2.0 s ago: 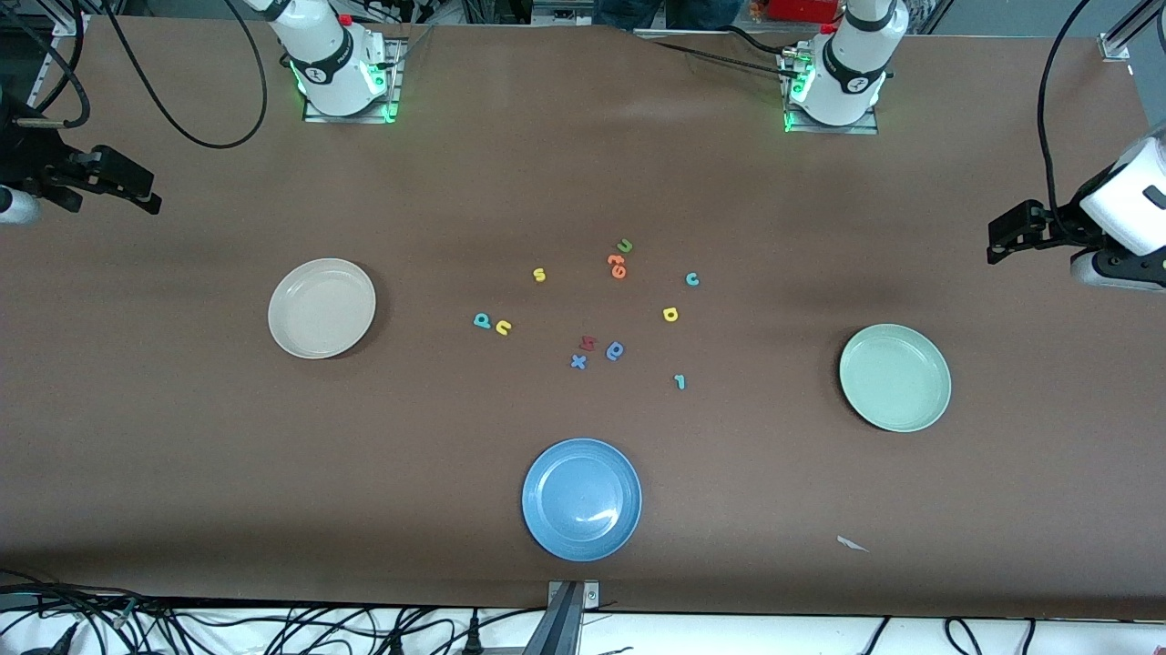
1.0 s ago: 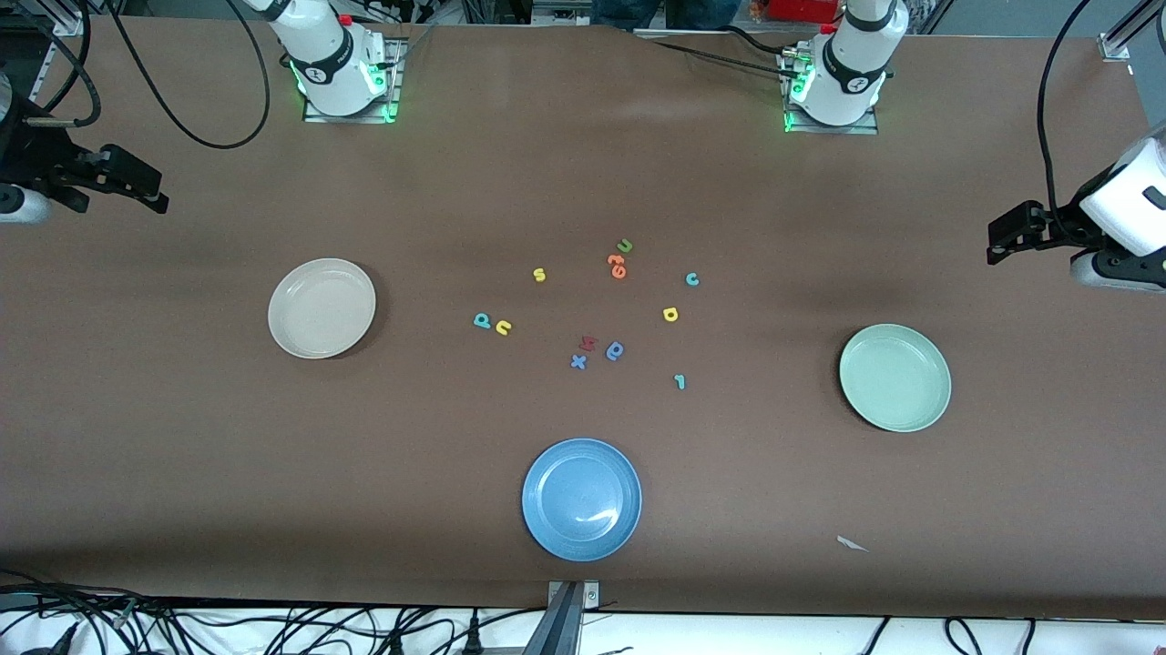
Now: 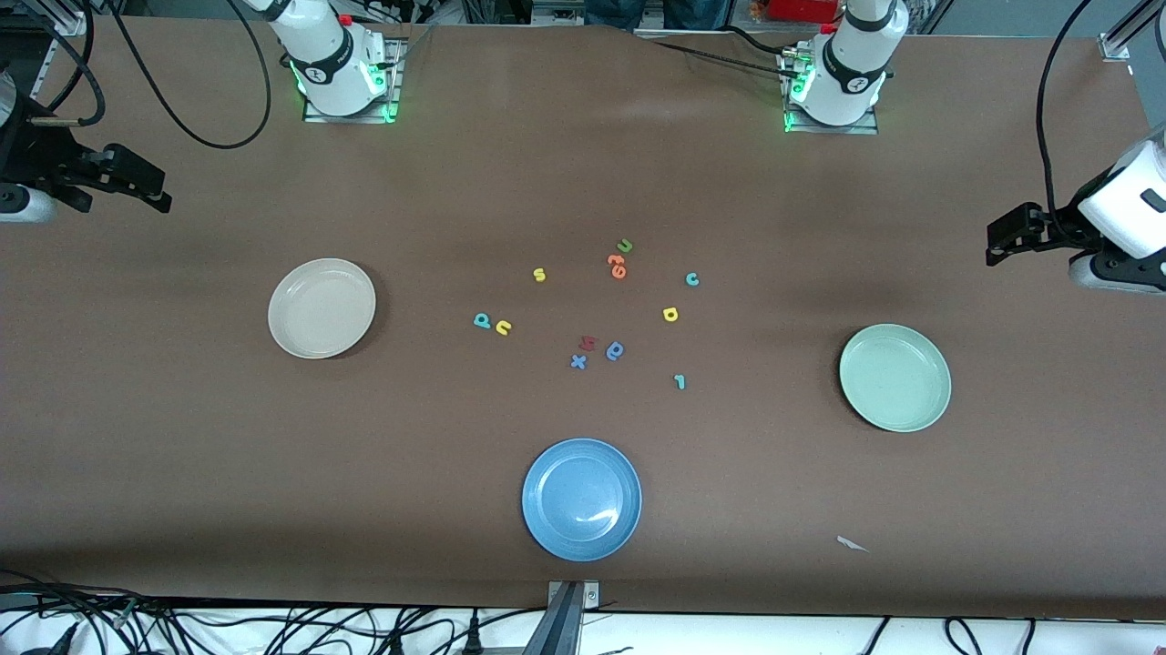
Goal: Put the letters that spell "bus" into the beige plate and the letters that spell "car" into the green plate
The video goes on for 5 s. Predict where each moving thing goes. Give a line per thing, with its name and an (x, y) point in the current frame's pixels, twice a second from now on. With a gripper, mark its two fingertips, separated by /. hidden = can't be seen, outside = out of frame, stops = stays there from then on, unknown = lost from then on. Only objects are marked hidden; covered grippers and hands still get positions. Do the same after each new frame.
robot's right gripper: (93, 206)/(166, 206) (94, 206)/(166, 206) (94, 206)/(166, 206) (92, 206)/(165, 206) (92, 206)/(165, 206) (92, 206)/(165, 206) (92, 206)/(165, 206) (92, 206)/(165, 206) (113, 212)/(186, 210) (199, 257)/(264, 250) (316, 305)/(375, 310)

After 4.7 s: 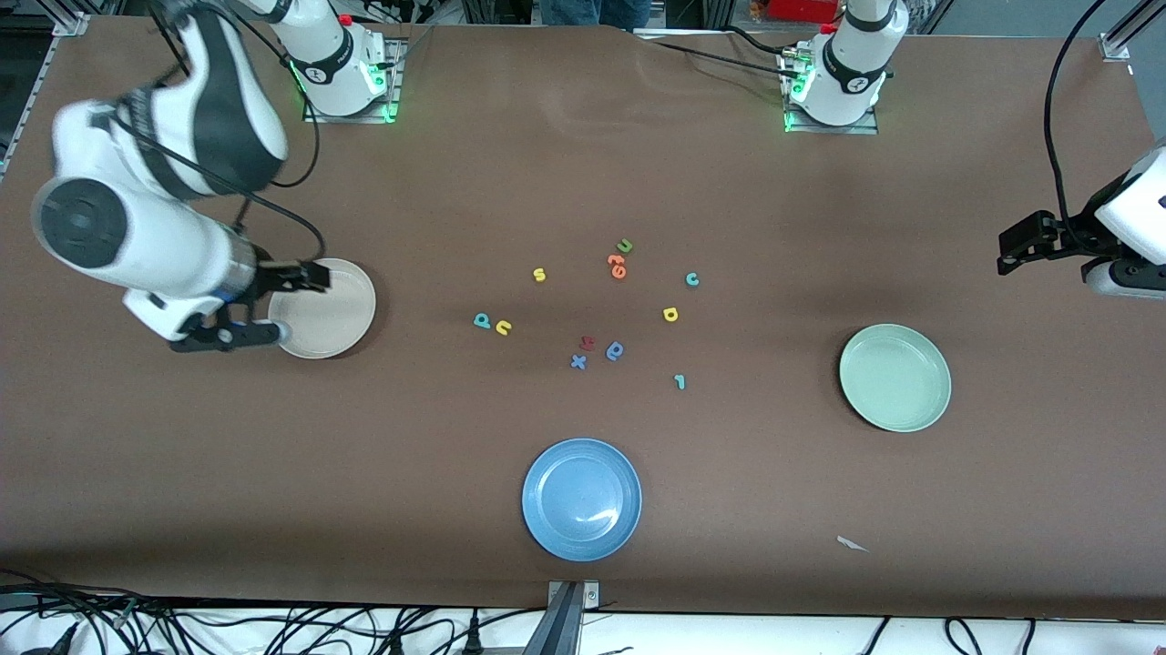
robot's left gripper: (1002, 265)/(1078, 270) (1002, 265)/(1079, 270) (1003, 265)/(1079, 271) (997, 266)/(1073, 272) (977, 275)/(1050, 282) (891, 316)/(954, 326) (776, 321)/(832, 327) (711, 303)/(760, 305) (670, 286)/(717, 284) (666, 284)/(708, 281) (665, 279)/(694, 276)
robot's right gripper: (256, 291)/(318, 286) (376, 310)/(429, 327) (460, 304)/(490, 341) (491, 317)/(504, 350) (501, 316)/(511, 341) (498, 320)/(506, 340) (501, 328)/(506, 341) (456, 328)/(465, 340) (352, 301)/(365, 310) (327, 278)/(352, 292) (369, 292)/(407, 312)

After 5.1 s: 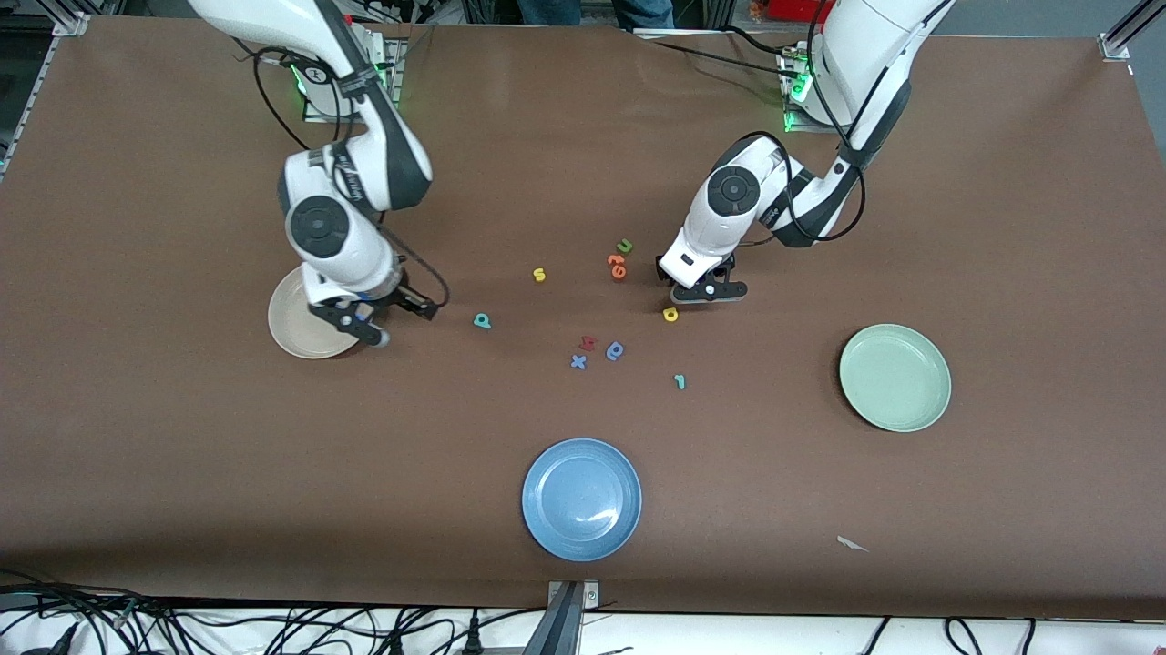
teal letter b: (481, 320) (481, 320) hidden hidden hidden hidden hidden hidden hidden (323, 295) (323, 295)
robot's left gripper: (666, 278)/(694, 276) (671, 277)/(691, 275) (677, 277)/(689, 276) (684, 281)/(696, 280) (763, 333)/(776, 332) (862, 362)/(875, 361) (875, 367)/(898, 369) (825, 374)/(876, 380) (717, 347)/(764, 346) (652, 313)/(698, 306) (652, 310)/(690, 303)
robot's right gripper: (387, 295)/(423, 314) (457, 318)/(482, 337) (471, 319)/(494, 339) (476, 322)/(490, 335) (468, 326)/(481, 337) (366, 323)/(384, 331) (305, 297)/(324, 304) (320, 293)/(362, 311) (442, 273)/(472, 301) (508, 259)/(527, 288) (521, 265)/(537, 293)

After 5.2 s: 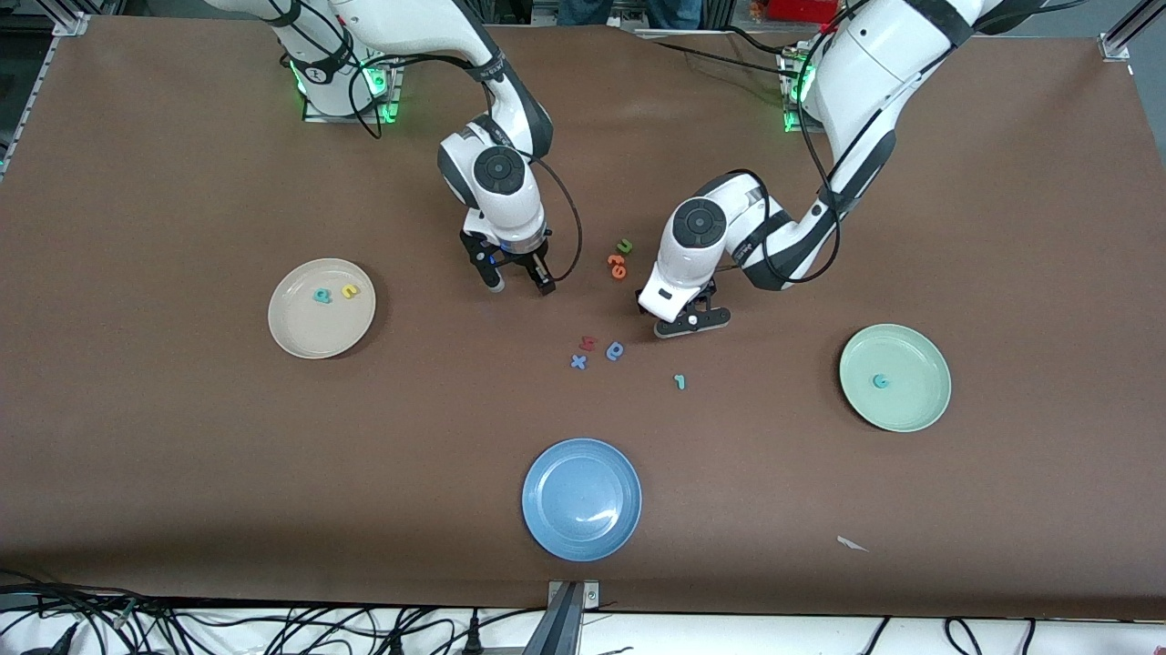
robot's left gripper: (650, 309)/(680, 303) (653, 310)/(672, 306) (656, 314)/(675, 309) (658, 314)/(671, 311) (673, 327)/(686, 325) (772, 367)/(786, 366) (857, 378)/(872, 380) (884, 373)/(911, 381) (767, 370)/(817, 375) (676, 369)/(724, 369) (656, 377)/(697, 374)
robot's right gripper: (528, 264)/(543, 290) (536, 272)/(543, 282) (480, 290)/(489, 299) (352, 303)/(365, 310) (306, 315)/(319, 320) (303, 318)/(334, 328) (292, 302)/(340, 312) (232, 268)/(294, 271) (122, 243)/(185, 247) (131, 205)/(203, 206) (104, 205)/(175, 211)

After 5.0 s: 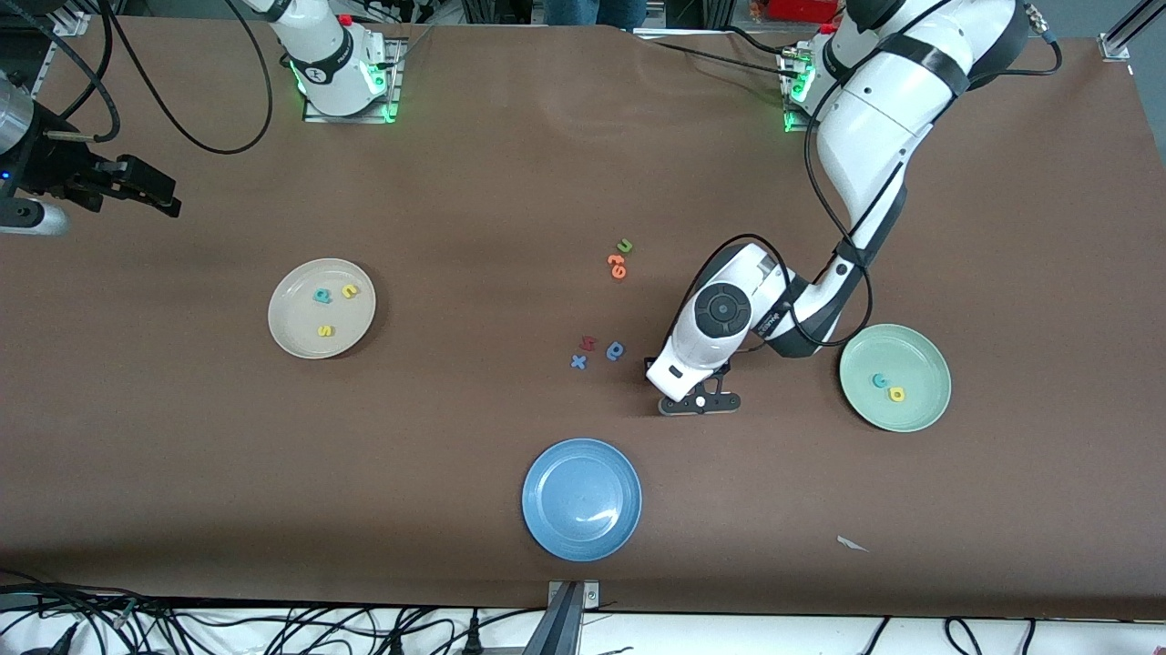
robot's left gripper: (656, 377)/(696, 374) (664, 382)/(686, 380) (667, 379)/(681, 378) (671, 379)/(680, 378) (719, 386)/(729, 386) (830, 398)/(840, 400) (899, 387)/(910, 389) (893, 379)/(924, 384) (901, 381)/(956, 390) (921, 327)/(983, 334) (964, 252)/(1040, 257)

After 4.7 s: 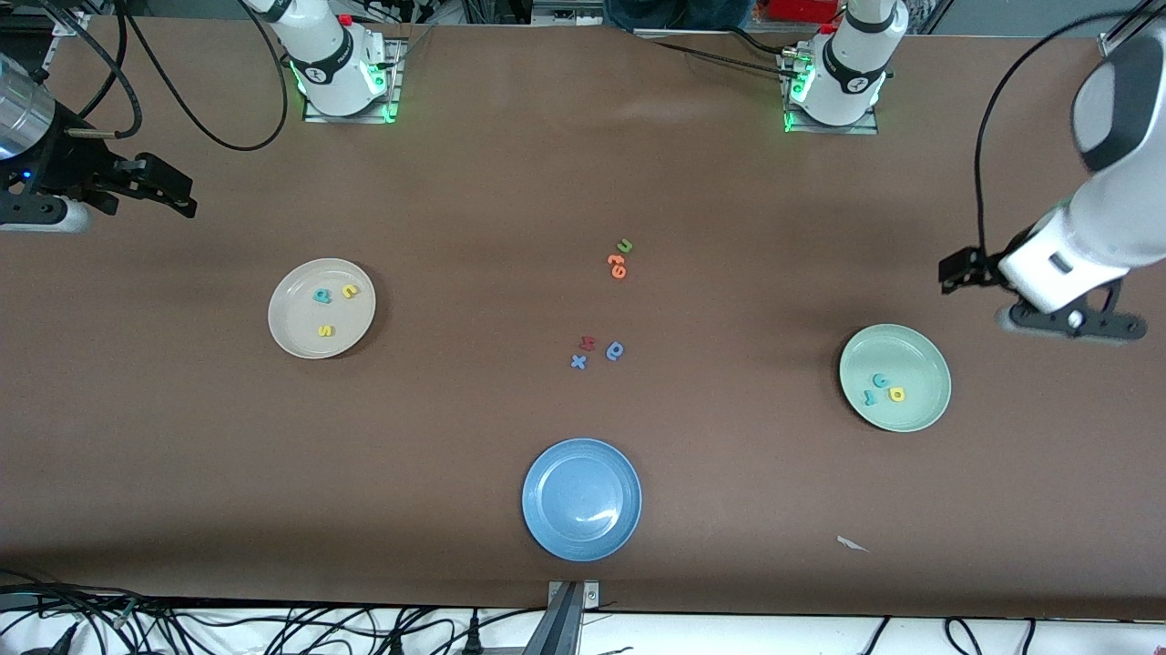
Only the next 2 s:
robot's left gripper: (945, 285)/(1014, 292) (965, 232)/(1038, 238) stops

